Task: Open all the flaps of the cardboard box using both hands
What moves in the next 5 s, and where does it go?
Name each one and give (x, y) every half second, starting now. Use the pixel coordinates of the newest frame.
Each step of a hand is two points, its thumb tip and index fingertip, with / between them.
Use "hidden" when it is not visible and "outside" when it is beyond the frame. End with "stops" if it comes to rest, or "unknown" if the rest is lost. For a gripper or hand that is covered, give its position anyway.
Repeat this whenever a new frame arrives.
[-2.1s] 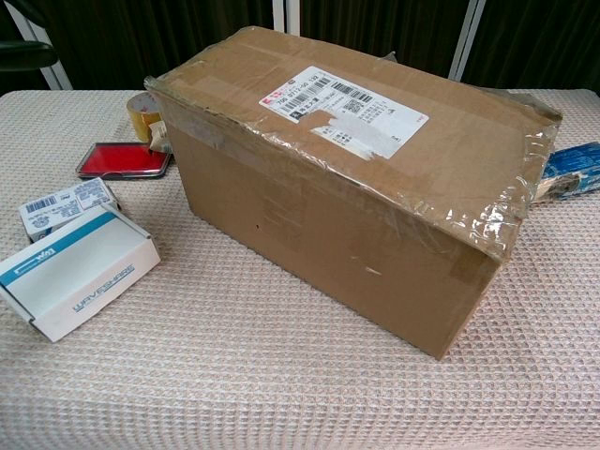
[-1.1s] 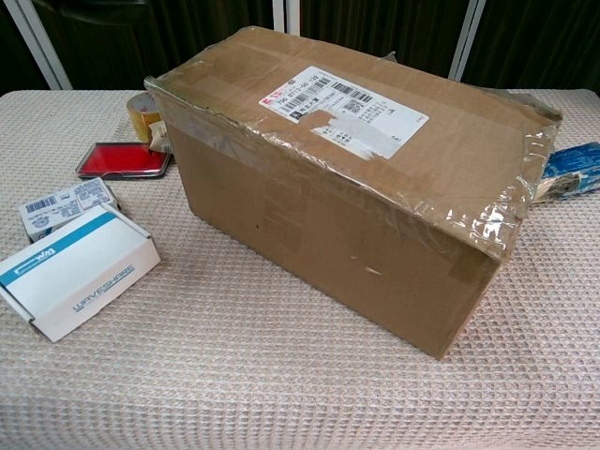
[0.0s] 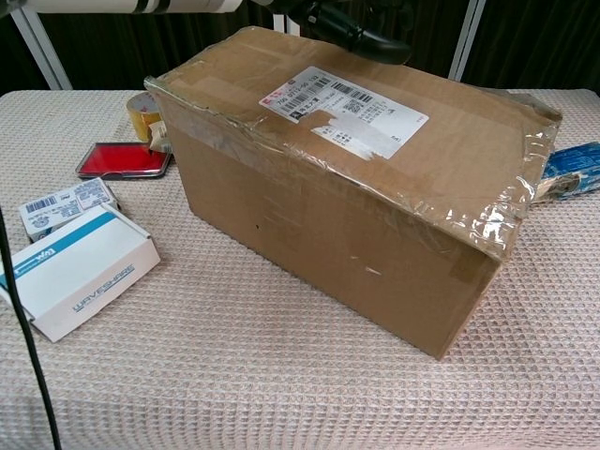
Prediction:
brown cardboard box: (341, 186) (347, 172) (352, 158) (337, 176) (327, 200) (332, 208) (332, 208) (331, 207) (337, 189) (339, 189) (328, 208)
left robot hand: (407, 53)/(405, 30) (419, 25)/(411, 13) outside outside outside outside outside outside outside outside outside
right robot hand: outside outside outside outside outside outside (530, 202)/(459, 26) (482, 181)/(420, 2) (547, 3)/(525, 0) outside outside

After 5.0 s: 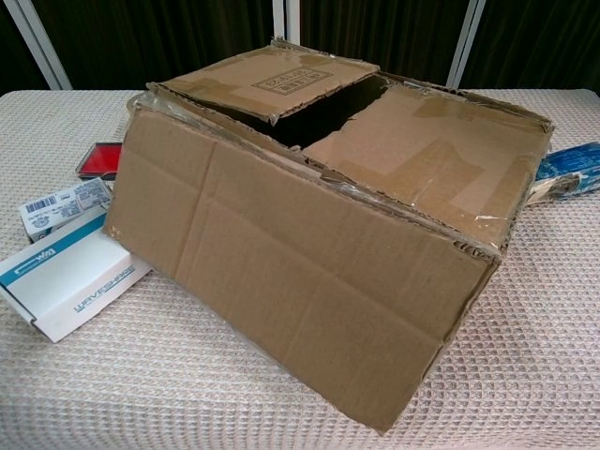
brown cardboard box: (328, 208) (328, 208) (328, 208) (328, 208) (333, 209) (359, 216) (371, 209) stops
right robot hand: outside outside (470, 83)/(400, 105) (408, 113)/(333, 127) (388, 113)/(328, 132) (390, 109)/(363, 137) (406, 47)/(378, 91) (486, 2)/(459, 0) outside outside outside

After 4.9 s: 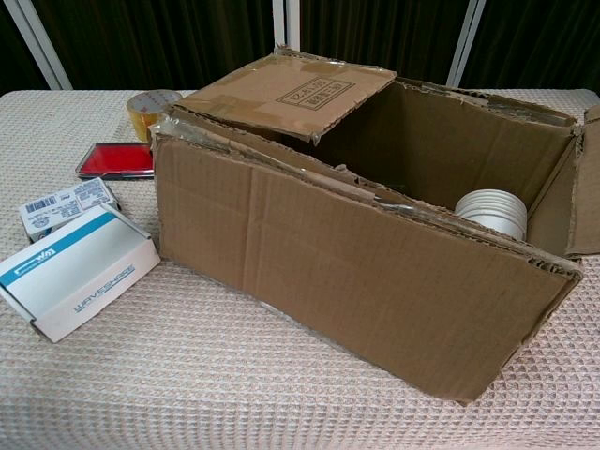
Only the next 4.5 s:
brown cardboard box: (375, 210) (375, 210) (375, 210) (375, 210) (375, 210) (360, 202) (344, 190) (340, 186) (342, 192) (343, 193)
left robot hand: outside outside (287, 67)/(300, 1) (436, 72)/(432, 0) (383, 125)/(435, 11) (343, 119)/(413, 12) (279, 71)/(333, 2) outside outside outside

